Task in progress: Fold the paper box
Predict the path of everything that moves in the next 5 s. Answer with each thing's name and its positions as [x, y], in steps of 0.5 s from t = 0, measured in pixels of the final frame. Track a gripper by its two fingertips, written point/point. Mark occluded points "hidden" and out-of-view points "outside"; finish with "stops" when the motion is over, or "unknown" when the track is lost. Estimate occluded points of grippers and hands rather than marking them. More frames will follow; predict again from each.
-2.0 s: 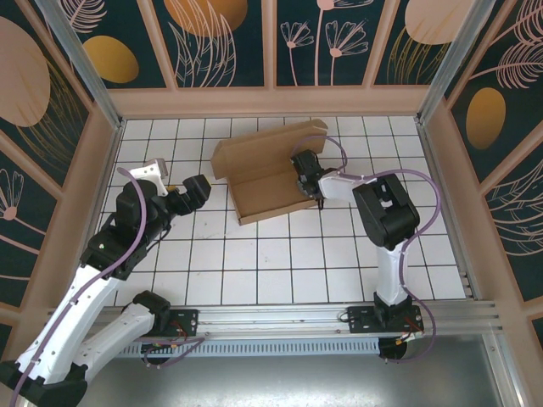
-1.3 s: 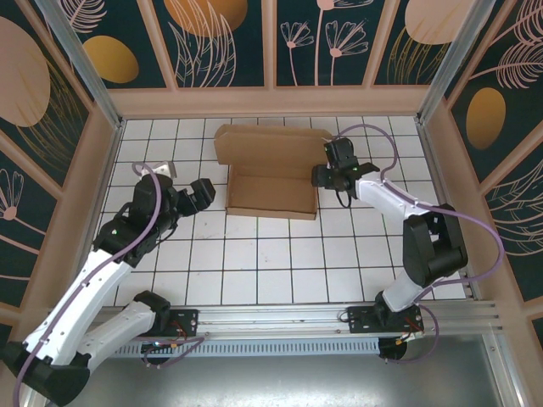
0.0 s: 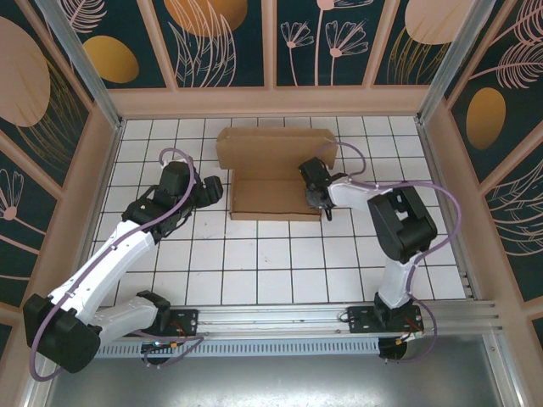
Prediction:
brown cardboard box: [276, 176] [279, 180] [279, 180] [279, 180] [279, 180] [278, 180] [277, 181] [274, 182] [270, 183] [267, 185] [267, 188]
robot's left gripper: [188, 190]/[214, 184] [186, 170]/[205, 164] [187, 154]/[211, 161] [205, 149]/[222, 161] [218, 138]/[228, 150] [226, 151]/[230, 157] [228, 155]/[229, 158] [228, 158]/[228, 158] [220, 166]/[221, 166] [220, 171]/[220, 171] [222, 175]/[222, 175]
robot's right gripper: [318, 199]/[328, 197] [321, 169]/[335, 168] [327, 175]/[340, 168] [340, 175]/[351, 167] [339, 161]/[347, 153] [329, 165]/[334, 160] [329, 169]/[331, 166] [331, 165]/[331, 165] [319, 166]/[319, 166] [310, 166]/[310, 166] [310, 170]/[310, 170]

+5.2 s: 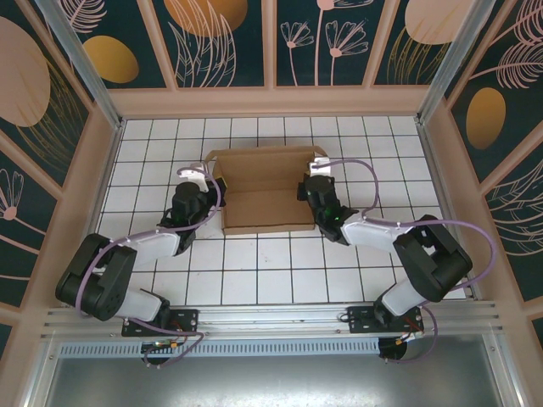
brown cardboard box: [267, 190] [267, 199] [268, 205] [268, 207] [269, 210] stops
robot's left gripper: [222, 178]/[222, 178] [221, 189]/[221, 189] [221, 194]/[222, 194] [224, 195]/[225, 195] [226, 212]/[228, 212] [226, 213]/[228, 213] [226, 212]/[228, 212] [225, 213]/[228, 213] [226, 212]/[241, 211] [211, 220]/[234, 217] [194, 239]/[215, 227]
robot's right gripper: [310, 173]/[310, 173] [312, 183]/[312, 183] [311, 186]/[311, 186] [311, 188]/[311, 188] [312, 200]/[312, 200] [305, 207]/[321, 205] [320, 209]/[334, 206] [316, 175]/[320, 173] [291, 167]/[294, 167] [293, 187]/[298, 186] [296, 185]/[301, 184]

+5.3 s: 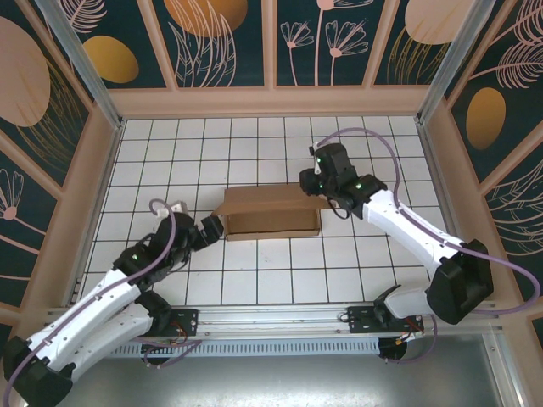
robot's left gripper: [190, 235]/[216, 223] [186, 203]/[216, 197] [231, 195]/[242, 195] [231, 212]/[240, 211] [217, 209]/[231, 206] [219, 218]/[232, 214] [230, 220]/[242, 215] [232, 227]/[242, 222] [221, 218]/[239, 213] [222, 227]/[240, 223] [231, 224]/[241, 222]
robot's right gripper: [304, 177]/[311, 176] [328, 167]/[337, 167] [313, 189]/[315, 189] [313, 211]/[321, 210] [327, 192]/[334, 193] [311, 210]/[325, 215] [308, 214]/[322, 219] [312, 218]/[323, 222] [315, 214]/[333, 218] [311, 222]/[328, 226] [312, 223]/[323, 226]

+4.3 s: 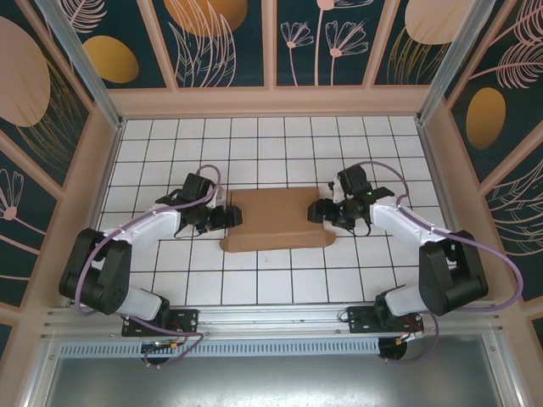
robot's left gripper: [219, 224]/[239, 220] [229, 226]/[242, 223] [231, 224]/[240, 222] [228, 224]/[240, 221] [217, 206]/[232, 203] [227, 214]/[242, 213] [226, 218]/[241, 217] [226, 217]/[242, 216] [213, 206]/[231, 203] [227, 212]/[237, 208] [238, 211]/[241, 210]
robot's right gripper: [310, 218]/[330, 222] [311, 223]/[324, 226] [312, 223]/[323, 225] [313, 220]/[330, 224] [299, 206]/[314, 196] [276, 237]/[281, 216] [274, 238]/[275, 217] [272, 235]/[273, 221] [290, 186]/[303, 177] [308, 194]/[321, 195] [320, 197]/[333, 205]

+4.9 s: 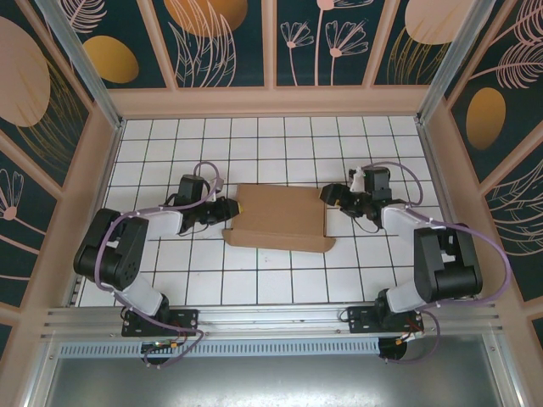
brown cardboard box: [280, 217] [280, 216] [280, 214] [280, 213] [281, 216] [281, 213] [277, 202] [275, 200] [274, 198] [273, 198] [278, 199]
robot's left gripper: [236, 211]/[240, 210] [238, 211]/[240, 210] [239, 211]/[240, 210] [224, 207]/[234, 201] [224, 183]/[243, 190] [260, 211]/[271, 232] [262, 201]/[271, 224] [261, 198]/[264, 223] [262, 189]/[262, 202] [264, 188]/[263, 200] [266, 192]/[269, 206]
robot's right gripper: [320, 195]/[333, 202] [321, 200]/[333, 210] [311, 204]/[319, 214] [311, 202]/[315, 211] [312, 205]/[317, 215] [312, 204]/[315, 216] [310, 197]/[312, 209] [309, 193]/[310, 206] [308, 194]/[308, 207] [314, 192]/[316, 218] [348, 196]/[368, 216]

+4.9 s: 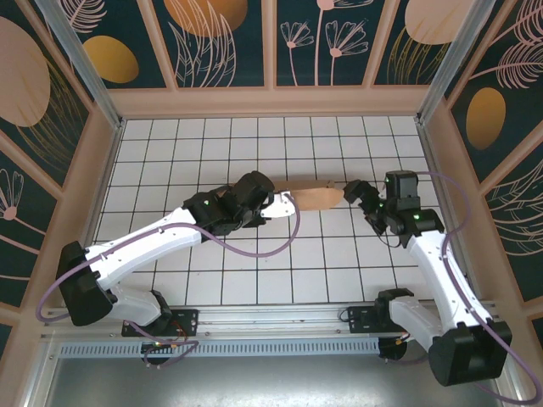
brown cardboard box: [277, 197] [284, 215] [290, 233] [288, 240] stops
robot's left gripper: [265, 191]/[267, 205] [272, 210]/[274, 224] [281, 227]/[280, 241] [278, 224]/[277, 252] [280, 214]/[279, 245] [280, 205]/[281, 237] [278, 197]/[281, 231] [276, 182]/[284, 218] [237, 164]/[257, 190] [212, 197]/[225, 217] [222, 213]/[228, 227]
robot's right gripper: [345, 193]/[365, 214] [363, 194]/[385, 211] [364, 194]/[386, 212] [358, 197]/[380, 214] [358, 195]/[381, 212] [358, 189]/[382, 206] [359, 183]/[384, 200] [359, 175]/[385, 190] [351, 174]/[371, 174] [334, 212]/[349, 194] [335, 218]/[349, 200]

